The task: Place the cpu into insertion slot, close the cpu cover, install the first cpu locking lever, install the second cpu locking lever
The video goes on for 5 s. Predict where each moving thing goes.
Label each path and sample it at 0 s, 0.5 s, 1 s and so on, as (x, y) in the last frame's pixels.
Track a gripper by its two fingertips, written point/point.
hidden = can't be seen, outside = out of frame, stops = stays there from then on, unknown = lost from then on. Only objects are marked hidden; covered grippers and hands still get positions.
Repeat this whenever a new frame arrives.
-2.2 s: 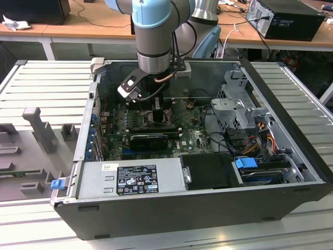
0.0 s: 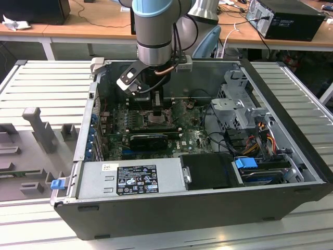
gripper: (157, 116)/(157, 116) (157, 116)/(157, 115) (158, 115)/(158, 115) (158, 114)/(158, 114) (160, 113)/(160, 113) (161, 108)/(161, 108) (165, 108)/(165, 108) (169, 108)/(169, 108) (169, 107)/(169, 107) (171, 107)/(171, 106) (172, 105)/(172, 105)

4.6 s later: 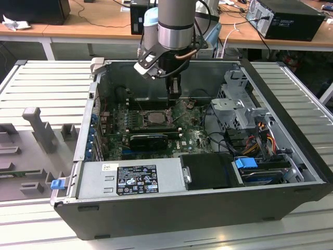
gripper: (171, 106)/(171, 106) (172, 105)/(172, 105) (177, 105)/(177, 104) (185, 104)/(185, 104) (190, 105)/(190, 105) (192, 107)/(192, 107) (190, 108)/(190, 108) stops

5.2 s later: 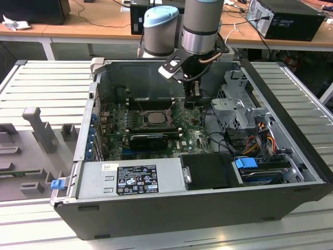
gripper: (188, 108)/(188, 108) (188, 108)/(188, 108) (187, 108)/(187, 108) (186, 108)/(186, 108) (186, 108)/(186, 108) (184, 108)/(184, 108) (184, 108)/(184, 108) (184, 108)/(184, 108) stops

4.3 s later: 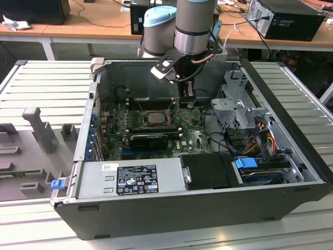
metal CPU socket cover: (173, 109) (172, 109) (172, 109) (171, 109) (171, 109) (170, 109) (169, 109) (169, 109) (167, 109) (163, 113) (159, 116)
gripper: (183, 109)/(183, 108) (181, 109)/(181, 108) (181, 109)/(181, 108) (180, 109)/(180, 108) (179, 109)/(179, 108) (178, 109)/(178, 108) (177, 109)/(177, 109) (176, 109)/(176, 109) (174, 109)/(174, 109) (171, 110)/(171, 109) (170, 113)/(170, 112)

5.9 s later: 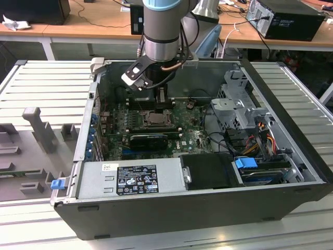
gripper: (160, 114)/(160, 113) (158, 114)/(158, 114) (158, 114)/(158, 114) (158, 113)/(158, 113) (158, 113)/(158, 112) (158, 109)/(158, 109) (158, 106)/(158, 106) (158, 103)/(158, 103) (159, 98)/(159, 98) stops

